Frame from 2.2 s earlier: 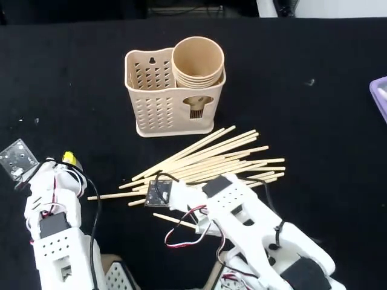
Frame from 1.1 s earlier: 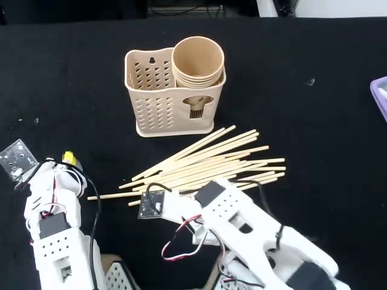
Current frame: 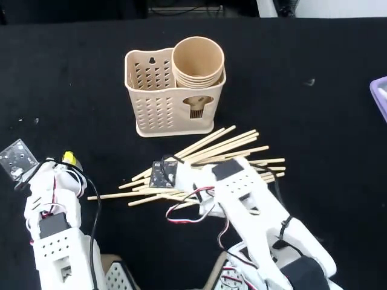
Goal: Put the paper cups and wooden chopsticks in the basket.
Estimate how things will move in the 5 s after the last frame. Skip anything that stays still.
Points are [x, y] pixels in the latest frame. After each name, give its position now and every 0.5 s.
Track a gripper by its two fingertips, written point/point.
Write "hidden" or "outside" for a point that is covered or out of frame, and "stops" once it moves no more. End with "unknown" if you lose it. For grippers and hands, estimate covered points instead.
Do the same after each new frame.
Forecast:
wooden chopstick: [213, 204] [211, 216] [210, 224] [210, 224] [211, 222] [198, 175] [169, 93] [151, 51] [154, 62] [160, 70] [165, 75]
left gripper: [64, 155]/[68, 152] [64, 155]/[68, 152] [64, 155]/[68, 152] [64, 155]/[68, 152] [64, 155]/[68, 152] [64, 155]/[68, 152] [64, 155]/[68, 152] [64, 155]/[68, 152] [64, 155]/[68, 152] [89, 167]/[91, 172] [121, 182]/[119, 196]
right gripper: [218, 208]/[219, 202] [218, 211]/[221, 201] [219, 222]/[222, 208] [219, 233]/[221, 217] [220, 227]/[221, 220] [204, 182]/[207, 178] [172, 103]/[177, 99] [149, 52]/[156, 49] [148, 50]/[168, 47] [193, 92]/[212, 91] [248, 142]/[263, 143]

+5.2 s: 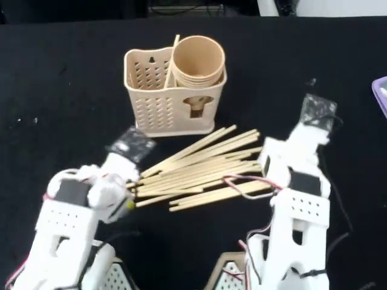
wooden chopstick: [187, 176] [187, 176] [187, 176] [186, 173] [185, 171] [183, 168] [174, 179] [123, 92] [111, 47] [119, 34] [134, 58]
wooden chopstick: [145, 194] [145, 194] [146, 192] [146, 188] [147, 189] [146, 190] [160, 196] [171, 225] [173, 233] stops
left gripper: [133, 188]/[131, 205] [141, 187]/[138, 205] [135, 185]/[133, 198] [137, 184]/[134, 201] [135, 186]/[132, 203] [131, 188]/[128, 204] [122, 174]/[120, 181] [100, 120]/[105, 124] [104, 67]/[111, 68] [119, 42]/[127, 43] [135, 56]/[145, 55]
right gripper: [270, 162]/[283, 164] [268, 166]/[281, 169] [265, 167]/[278, 170] stops

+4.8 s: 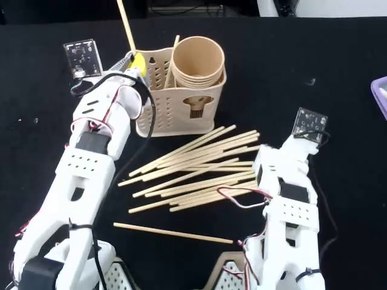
wooden chopstick: [130, 39] [140, 86] [142, 85] [144, 84] stops
wooden chopstick: [173, 233] [173, 233] [173, 233] [173, 233] [173, 233] [173, 233] [173, 220] [174, 199] [169, 158] [144, 58] [136, 51]
left gripper: [131, 51]/[138, 53] [140, 63]/[155, 60] [107, 100]/[122, 96] [74, 137]/[88, 132] [62, 153]/[75, 148] [57, 156]/[70, 150] stops
right gripper: [265, 168]/[278, 171] [265, 168]/[278, 171] [250, 181]/[260, 177] [235, 194]/[242, 183] [214, 224]/[218, 209] [206, 241]/[208, 226] [206, 231]/[208, 219] [207, 211]/[209, 202] [196, 173]/[199, 167] [147, 78]/[154, 75] [138, 67]/[145, 64]

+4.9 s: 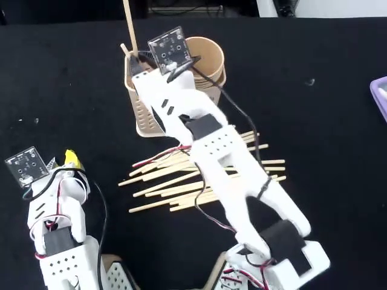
wooden chopstick: [134, 48] [145, 63] [156, 77] [160, 83] stops
wooden chopstick: [224, 189] [224, 189] [224, 189] [224, 189] [224, 189] [224, 189] [224, 189] [224, 194] [224, 197] stops
wooden chopstick: [228, 193] [228, 193] [228, 193] [228, 193] [228, 193] [228, 193] [228, 193] [225, 198] [224, 201] [223, 204] [223, 205]
wooden chopstick: [183, 196] [183, 196] [183, 196] [183, 196] [183, 196] [183, 196] [183, 196] [178, 194] [178, 188] stops
right gripper: [131, 55]/[138, 53] [163, 116]/[170, 109] [196, 178]/[202, 165] [215, 206]/[221, 191] [226, 213]/[230, 196] [226, 210]/[231, 193] [227, 207]/[232, 190] [227, 202]/[230, 190] [227, 205]/[230, 194] stops

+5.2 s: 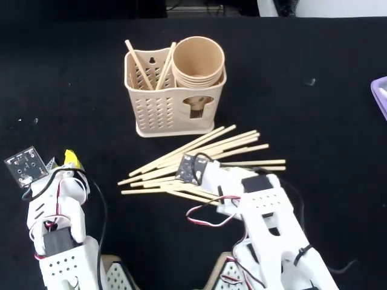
wooden chopstick: [224, 198] [223, 193] [224, 197] [225, 200] [226, 203] [228, 205] [225, 203] [211, 189] [179, 155] [138, 96] [113, 41]
wooden chopstick: [223, 205] [223, 205] [223, 205] [223, 206] [222, 207] [222, 207] [220, 204] [209, 191] [176, 156] [133, 96] [111, 42]
wooden chopstick: [230, 198] [231, 197] [234, 200] [236, 203] [237, 205] [237, 206] [236, 206] [235, 205] hidden [233, 214] [233, 214]
right gripper: [227, 207]/[230, 196] [226, 201]/[229, 192] [222, 206]/[225, 194] [217, 212]/[221, 197] [216, 213]/[220, 199] [216, 211]/[219, 201] [214, 205]/[216, 199] [204, 192]/[207, 185] [173, 158]/[177, 152] [126, 95]/[133, 89] [98, 32]/[109, 25]

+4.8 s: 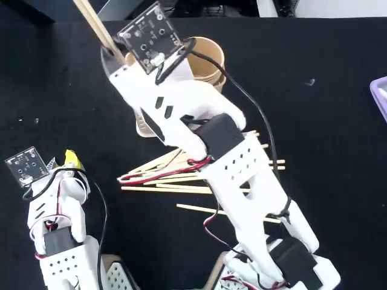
wooden chopstick: [115, 48] [123, 40] [139, 58] [145, 88] stops
wooden chopstick: [112, 50] [122, 41] [137, 60] [144, 90] stops
wooden chopstick: [233, 214] [233, 214] [233, 214] [233, 214] [233, 214] [234, 214] [234, 214] hidden hidden [203, 212] [203, 212]
right gripper: [102, 46]/[111, 38] [110, 32]/[121, 26] [133, 46]/[148, 39] [153, 63]/[175, 55] [208, 170]/[221, 159] [218, 216]/[225, 201] [221, 219]/[226, 205] [214, 213]/[218, 201] [203, 204]/[206, 195] [206, 211]/[210, 200] [206, 208]/[210, 195]

